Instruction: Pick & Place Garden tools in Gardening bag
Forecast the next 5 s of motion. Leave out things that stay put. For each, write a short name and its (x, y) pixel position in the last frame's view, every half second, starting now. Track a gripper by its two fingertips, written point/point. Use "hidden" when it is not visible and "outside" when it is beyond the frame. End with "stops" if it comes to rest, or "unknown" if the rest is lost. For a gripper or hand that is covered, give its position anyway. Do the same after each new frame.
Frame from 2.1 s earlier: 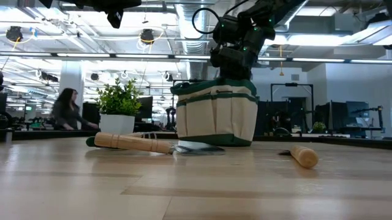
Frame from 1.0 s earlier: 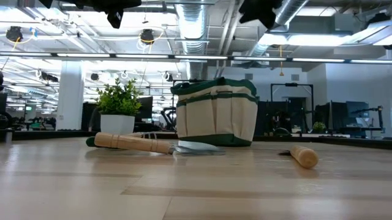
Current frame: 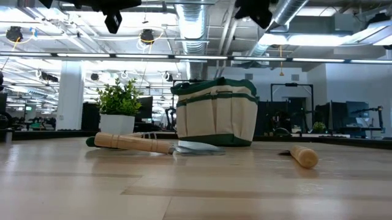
robot's left gripper: (141, 3)/(141, 2) (142, 3)/(142, 3) (143, 6)/(143, 6) (142, 2)/(142, 2) outside outside outside outside outside stops
robot's right gripper: (234, 8)/(234, 18) (228, 38)/(228, 46) (230, 38)/(230, 45) (230, 38)/(230, 44) (222, 19)/(221, 27) (239, 20)/(239, 29) (286, 27)/(281, 34) (306, 29)/(299, 37) (321, 75)/(310, 80) (305, 117)/(293, 118) (301, 142)/(281, 141)

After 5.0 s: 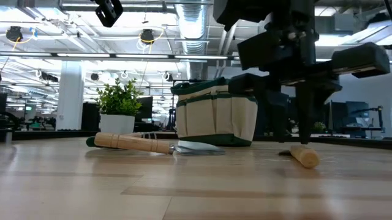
wooden-handled garden trowel: (300, 156) (302, 156) (292, 155) (286, 153) (276, 142) (262, 114) (246, 78) (247, 62) (247, 64) (242, 52) (232, 37)
robot's left gripper: outside outside outside outside outside outside outside outside outside (154, 24)/(154, 20) (183, 29)/(185, 12)
robot's right gripper: (301, 142)/(281, 141) (316, 158)/(282, 154) (307, 160)/(285, 157) (295, 158)/(286, 157) (289, 150)/(282, 150) (266, 114)/(261, 114) (251, 81)/(247, 80) (252, 63)/(249, 62) (251, 65)/(248, 64) (249, 57)/(246, 56) (239, 40)/(236, 39)

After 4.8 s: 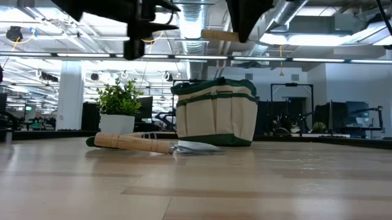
wooden-handled garden trowel: (233, 38) (230, 34) (230, 34) (228, 34) (228, 34) (228, 34) (228, 33) (227, 31) (227, 31) (228, 27) (230, 28)
robot's left gripper: (178, 27)/(180, 13) (187, 27)/(189, 10) (208, 39)/(212, 22) (217, 36)/(220, 19) (217, 36)/(220, 19) (217, 35)/(220, 18) (217, 35)/(220, 19) (217, 33)/(220, 20) (217, 32)/(219, 25) stops
robot's right gripper: (240, 42)/(237, 41) (235, 38)/(231, 37) (234, 38)/(231, 36) (232, 37)/(229, 36) (232, 37)/(229, 36) (232, 37)/(229, 36) (231, 37)/(228, 36) (229, 36)/(227, 35) (230, 36)/(227, 35) (233, 37)/(224, 33) (229, 1)/outside

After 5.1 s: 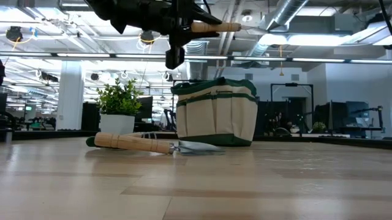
robot's left gripper: (218, 32)/(219, 26) (218, 29)/(219, 23) outside stops

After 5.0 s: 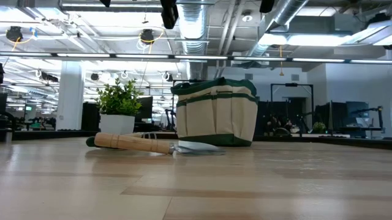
wooden-handled garden trowel: hidden hidden hidden (237, 7) (245, 18) (248, 32) (250, 49) (252, 60) (251, 72) (247, 88) (240, 96)
robot's right gripper: outside outside outside outside outside (261, 12)/(261, 12) (257, 29)/(257, 29) (250, 32)/(250, 32) (250, 45)/(250, 45) (240, 61)/(240, 61) (231, 73)/(231, 73)

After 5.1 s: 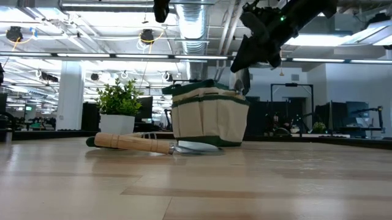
wooden-handled garden trowel: (238, 98) (238, 86) (239, 93) (239, 96) stops
robot's left gripper: outside outside outside outside outside outside (189, 9)/outside (190, 43)/(192, 38) (192, 76)/(192, 76) (188, 87)/(188, 87) (191, 81)/(192, 81)
robot's right gripper: (231, 70)/(231, 70) (230, 62)/(230, 62) (228, 73)/(228, 73) (228, 74)/(228, 74) (216, 41)/(215, 45) (242, 39)/(243, 43) (260, 39)/(260, 40) (234, 23)/(234, 23) (209, 80)/(209, 80) (201, 100)/(201, 100) (232, 114)/(232, 114)

